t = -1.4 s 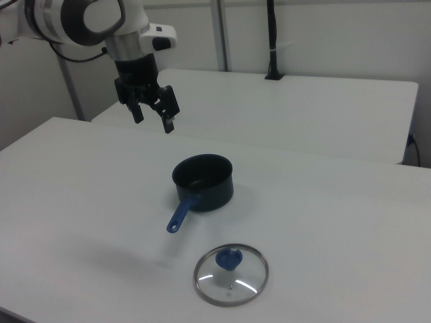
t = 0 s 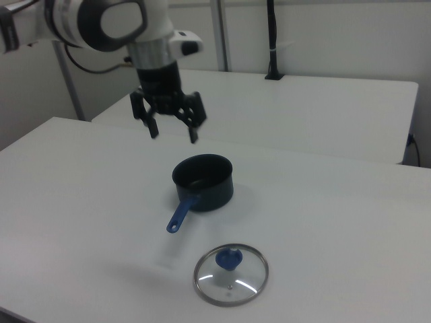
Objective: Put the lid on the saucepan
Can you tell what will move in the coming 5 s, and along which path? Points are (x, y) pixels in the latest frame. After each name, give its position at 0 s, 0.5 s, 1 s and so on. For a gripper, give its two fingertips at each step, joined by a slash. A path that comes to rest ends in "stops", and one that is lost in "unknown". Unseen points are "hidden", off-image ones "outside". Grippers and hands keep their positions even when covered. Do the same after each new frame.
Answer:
glass lid with blue knob: (231, 274) (231, 274) (231, 274) (231, 274) (231, 274) (230, 266) (228, 221) (220, 173) (206, 154) (203, 159) (200, 164)
gripper: (195, 141)/(159, 137) (235, 199)/(195, 196) (245, 249)/(207, 243) (249, 256)/(215, 248) (246, 263)/(214, 254) (239, 264)/(216, 256) (244, 221)/(222, 214) (219, 157)/(205, 146) (209, 151)/(202, 139) (207, 162)/(201, 150) (202, 164)/(196, 152)

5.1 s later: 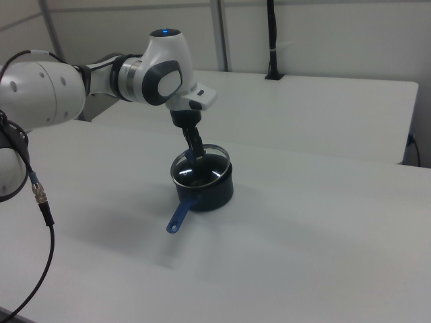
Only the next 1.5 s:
gripper: (201, 164)/(195, 153) (201, 165)/(194, 149) (208, 146)/(200, 128) (180, 133)/(169, 116)

